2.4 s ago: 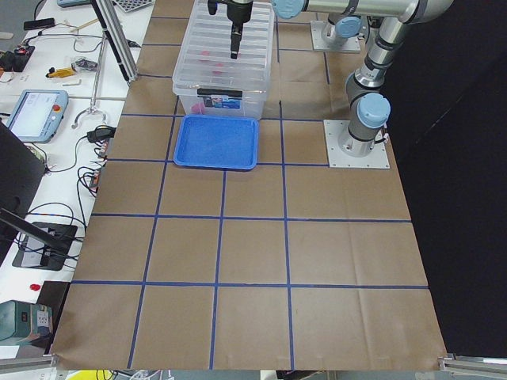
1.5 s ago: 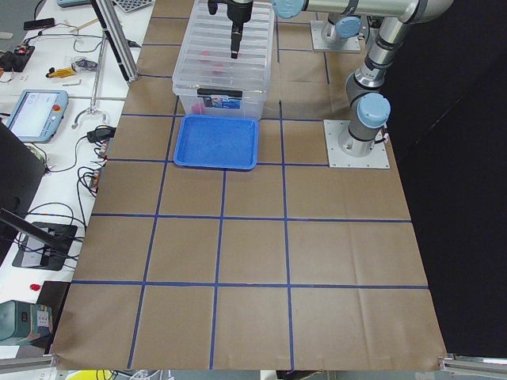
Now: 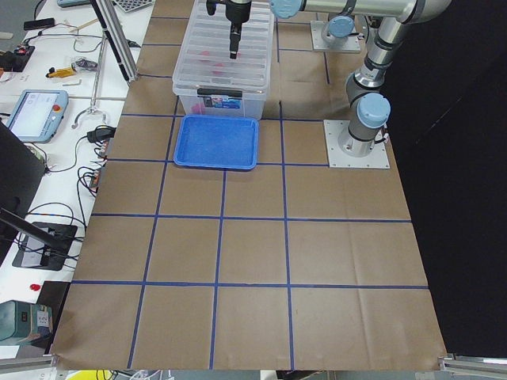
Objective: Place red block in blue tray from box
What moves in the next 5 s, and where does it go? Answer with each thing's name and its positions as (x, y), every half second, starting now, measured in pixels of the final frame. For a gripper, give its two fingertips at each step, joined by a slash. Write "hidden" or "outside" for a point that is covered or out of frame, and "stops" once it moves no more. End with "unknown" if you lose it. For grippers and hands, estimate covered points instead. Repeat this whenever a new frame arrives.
clear ribbed plastic lid: (227, 41) (227, 40) (227, 40) (227, 38) (228, 34) (228, 29) (229, 25) (229, 21) (230, 18) stops
robot's left gripper: (233, 59)/(235, 44) (234, 60)/(236, 45) (234, 61)/(236, 45) (234, 60)/(236, 45) (234, 61)/(236, 46) (234, 62)/(236, 46) (233, 62)/(236, 46) (232, 63)/(237, 47) (229, 72)/(240, 58) (229, 77)/(244, 66) (221, 80)/(241, 75)
robot's right gripper: outside (241, 5)/outside (243, 7)/outside (244, 6)/outside (244, 2)/outside outside outside outside outside outside outside

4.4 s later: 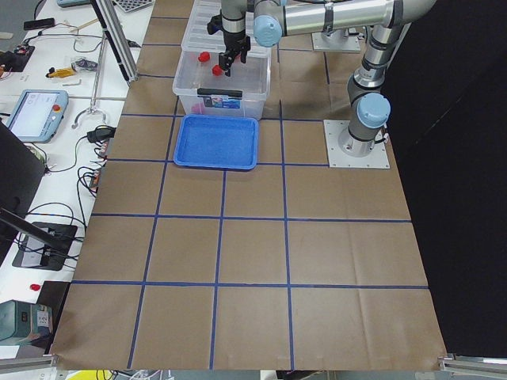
red block: hidden hidden hidden hidden hidden hidden hidden (219, 80) (215, 89) (211, 98) (211, 119)
robot's left gripper: (229, 76)/(243, 65) (223, 79)/(242, 73) (220, 82)/(239, 80) (222, 92)/(240, 91) (226, 99)/(243, 97) (228, 100)/(238, 99) (223, 93)/(230, 93) (216, 77)/(224, 76) (209, 80)/(218, 79) (209, 107)/(218, 107) (211, 129)/(219, 129)

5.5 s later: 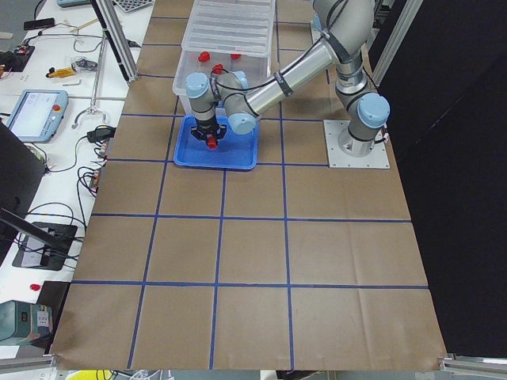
clear ribbed plastic lid: (231, 15) (231, 15) (231, 15) (231, 16) (231, 16) (230, 18) (229, 20) (229, 23) (228, 26) (228, 29) (228, 31)
robot's left gripper: (209, 144)/(217, 143) (205, 146)/(219, 145) (206, 130)/(225, 126) (214, 98)/(234, 88) (226, 74)/(244, 62) (233, 67)/(245, 52) (238, 61)/(242, 45) (242, 51)/(245, 35) (243, 54)/(243, 38) stops

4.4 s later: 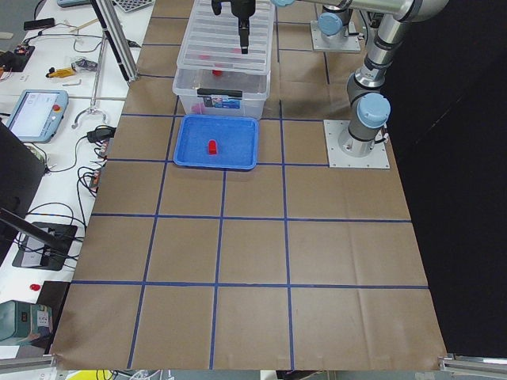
clear ribbed plastic lid: (228, 28) (228, 30) (227, 32) (227, 35) (227, 38) stops
robot's right gripper: outside outside outside (249, 2)/outside (249, 4)/outside (249, 5)/outside (249, 4)/outside outside outside outside outside

